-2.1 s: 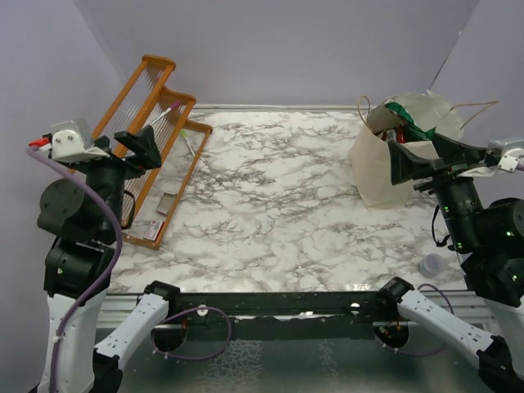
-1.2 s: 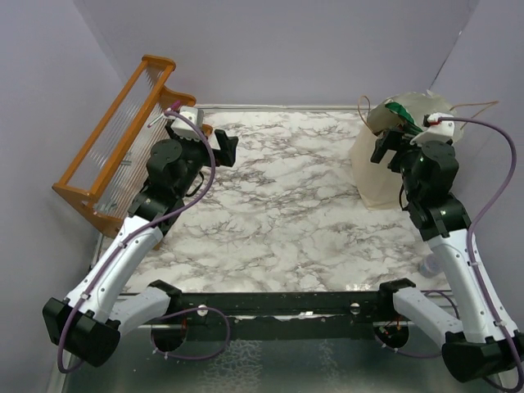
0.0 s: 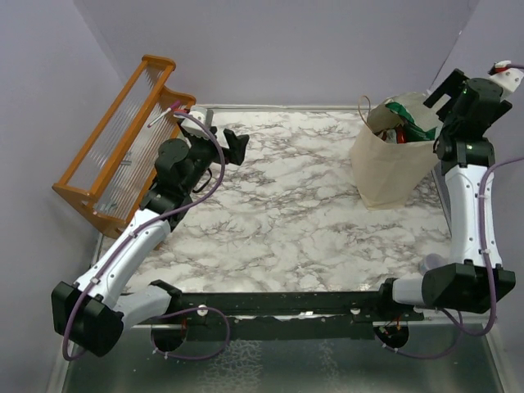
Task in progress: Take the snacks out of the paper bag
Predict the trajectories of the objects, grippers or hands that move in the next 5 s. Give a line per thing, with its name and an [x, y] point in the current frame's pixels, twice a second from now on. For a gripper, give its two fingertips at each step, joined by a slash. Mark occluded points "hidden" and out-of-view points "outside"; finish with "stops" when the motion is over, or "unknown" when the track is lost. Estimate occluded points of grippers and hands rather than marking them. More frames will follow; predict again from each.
paper bag: [403, 149] [403, 149] [403, 149] [403, 149] [403, 149] [400, 148] [393, 147] [382, 147] [378, 154] [377, 159] [377, 160]
green chip bag: [409, 124] [409, 124] [409, 124] [409, 124] [409, 124] [405, 125] [392, 125] [378, 133] [379, 136] stops
red chip bag: [397, 137] [397, 137] [397, 137] [397, 137] [397, 137] [393, 138] [381, 141] [361, 145] hidden hidden hidden
robot's left gripper: [219, 128]/[248, 135] [225, 131]/[253, 138] [233, 135]/[260, 143] [232, 134]/[259, 142] [231, 135]/[259, 142] [230, 135]/[258, 142] [230, 135]/[257, 142] [225, 129]/[251, 133] [246, 139]/[265, 142] [320, 133]/[338, 143] [309, 110]/[340, 117]
robot's right gripper: [439, 91]/[468, 111] [453, 110]/[477, 130] [455, 105]/[476, 119] [458, 108]/[466, 113] [452, 97]/[455, 98] [452, 82]/[457, 84] [437, 81]/[437, 81] [415, 102]/[415, 102] [409, 105]/[409, 105] [406, 109]/[406, 109] [404, 116]/[404, 116]

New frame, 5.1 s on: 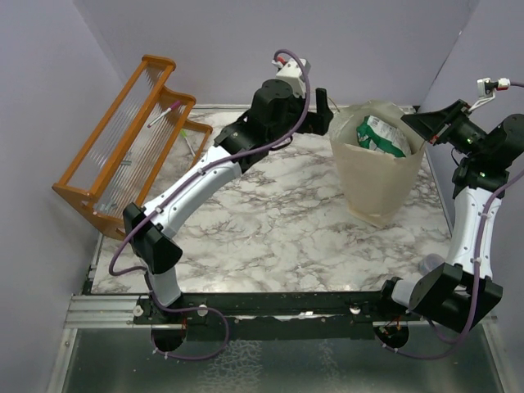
paper bag: [377, 160] [377, 160] [374, 160] [355, 162] [342, 174] [335, 182] [332, 185] stops
green chip bag: [382, 138] [383, 138] [379, 138] [358, 140] [336, 153] [329, 165] [327, 171] stops
robot's left gripper: [300, 108]/[330, 112] [302, 116]/[323, 112] [321, 106]/[321, 106] [317, 109]/[317, 109] [302, 134]/[302, 134] [296, 162]/[296, 162] [264, 152]/[283, 154] [267, 136]/[289, 139] [300, 175]/[322, 169] [302, 178]/[320, 167] [317, 171]/[318, 171]
robot's right gripper: [404, 116]/[404, 116] [403, 116]/[403, 116] [395, 114]/[396, 114] [394, 113]/[395, 113] [388, 117]/[389, 117] [381, 117]/[383, 117] [370, 122]/[371, 121] [370, 122]/[371, 121] [369, 123]/[370, 122] [367, 124]/[368, 123] [365, 123]/[366, 122]

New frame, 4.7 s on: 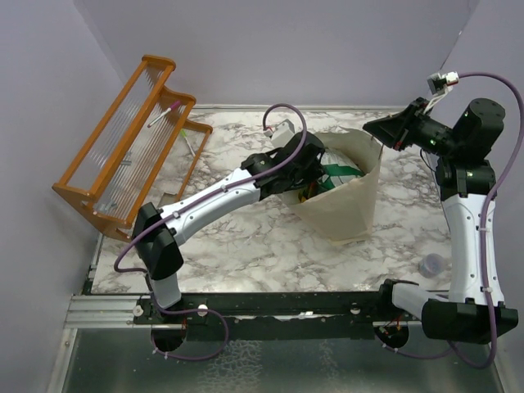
green chip bag: [331, 171] [323, 168] [301, 156] [260, 126] [235, 174] [208, 220] [216, 231] [229, 217] [230, 208] stops
robot's left gripper: [312, 175]/[322, 169] [316, 163]/[316, 162] [312, 134]/[312, 134] [254, 104]/[255, 104] [221, 150]/[221, 150] [205, 210]/[205, 210] [225, 206]/[225, 206] [233, 191]/[248, 182] [220, 182]/[245, 174] [214, 156]/[243, 153] [213, 158]/[242, 157]
robot's right gripper: [365, 124]/[366, 123] [366, 123]/[367, 122] [374, 121]/[375, 121] [378, 120]/[379, 120] [378, 120]/[379, 120] [377, 121]/[377, 121] [376, 121]/[377, 120] [377, 123]/[378, 123] [375, 124]/[376, 123] [377, 123]/[379, 123] [388, 106]/[389, 106]

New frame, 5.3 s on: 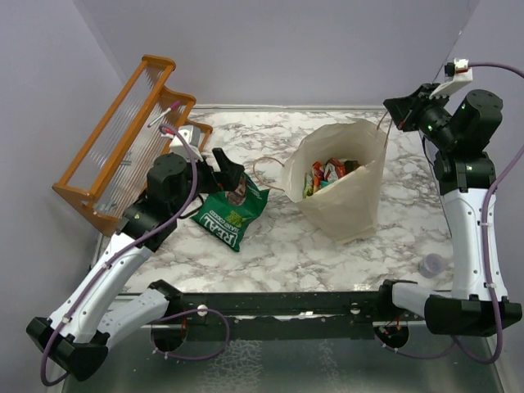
red chip bag: [332, 174] [334, 176] [330, 179] [329, 179] [330, 180] [330, 180] [325, 176] [300, 167] [218, 159] [209, 177] [217, 196]
teal snack packet: [327, 188] [330, 193] [327, 197] [326, 197] [326, 198] [325, 199] [329, 198] [337, 195] stops
robot's left gripper: [215, 166]/[242, 165] [215, 164]/[241, 166] [258, 166]/[275, 173] [301, 178]/[319, 183] [311, 176]/[333, 179] [325, 177]/[326, 177] [325, 164]/[325, 164] [305, 141]/[305, 141] [215, 121]/[215, 121] [203, 158]/[203, 158] [207, 176]/[207, 176]
robot's right gripper: [389, 99]/[389, 99] [357, 116]/[357, 116] [342, 135]/[342, 135] [342, 139]/[342, 139] [342, 141]/[342, 141] [343, 142]/[343, 142] [352, 142]/[352, 142] [357, 139]/[357, 139] stops

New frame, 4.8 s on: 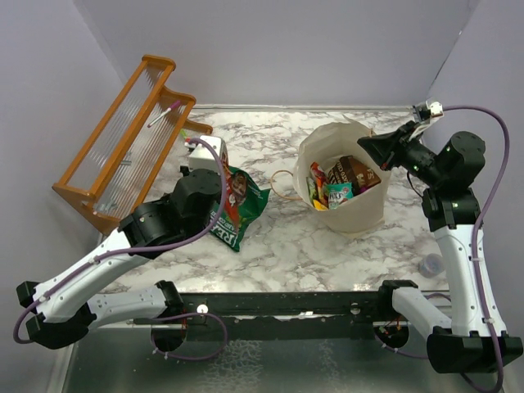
paper bag: [342, 178] [342, 178] [341, 179] [340, 179] [327, 187] [320, 192] [314, 194] [311, 196] [311, 198] [311, 200] [314, 203]
red chip bag: [219, 192] [214, 201] [231, 198] [242, 199] [242, 187] [241, 185] stops
teal snack packet: [339, 196] [339, 196] [338, 196] [338, 196] [331, 198] [328, 202] [319, 204] [316, 204] [318, 205] hidden hidden
brown snack bag: [353, 177] [353, 177] [353, 177] [353, 177] [342, 177] [331, 180] hidden hidden hidden [322, 195] [324, 194]
robot's left gripper: [212, 171]/[212, 171] [204, 178]/[204, 178] [227, 165]/[227, 165] [248, 168]/[250, 168] [226, 156]/[251, 158] [257, 172]/[274, 179] [254, 181]/[271, 191] [247, 193]/[265, 201] [244, 194]/[263, 201] [250, 204]/[267, 209] [266, 213]/[282, 223]
robot's right gripper: [360, 138]/[360, 138] [361, 140]/[361, 140] [362, 142]/[362, 142] [362, 143]/[362, 143] [330, 178]/[330, 178] [311, 190]/[311, 190] [279, 180]/[279, 180] [272, 177]/[272, 177] [293, 202]/[293, 202] [314, 202]/[314, 202] [304, 183]/[304, 183]

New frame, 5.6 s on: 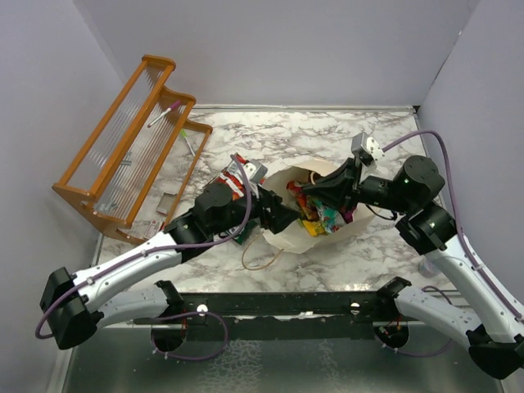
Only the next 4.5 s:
paper bag: [317, 206] [316, 206] [315, 206] [317, 204] [323, 198] [323, 196] [327, 202] [323, 207] [315, 219] [313, 222]
red chip bag: [238, 183] [238, 183] [238, 183] [238, 183] [238, 183] [241, 187] [248, 187] [251, 185] [252, 173] [250, 173]
teal snack packet: [329, 217] [330, 217] [334, 219] [319, 214] [293, 198] [226, 162] [217, 188] [221, 198] [216, 202] [217, 203]
brown snack bag: [326, 194] [326, 194] hidden hidden [326, 189] [328, 188] [331, 195] [328, 197] [321, 206] [319, 213]
robot's left gripper: [284, 200]/[300, 213] [303, 205]/[325, 219] [321, 203]/[336, 211] [321, 208]/[321, 208] [292, 191]/[292, 191] [217, 160]/[217, 160] [229, 188]/[229, 188] [219, 185]/[227, 185] [218, 181]/[246, 182] [254, 201]/[271, 210]
robot's right gripper: [303, 188]/[303, 188] [303, 188]/[303, 188] [304, 188]/[304, 188] [318, 185]/[318, 185] [335, 177]/[335, 177] [356, 168]/[356, 168] [368, 173]/[368, 173] [361, 174]/[361, 174] [316, 215]/[316, 215] [318, 223]/[318, 223]

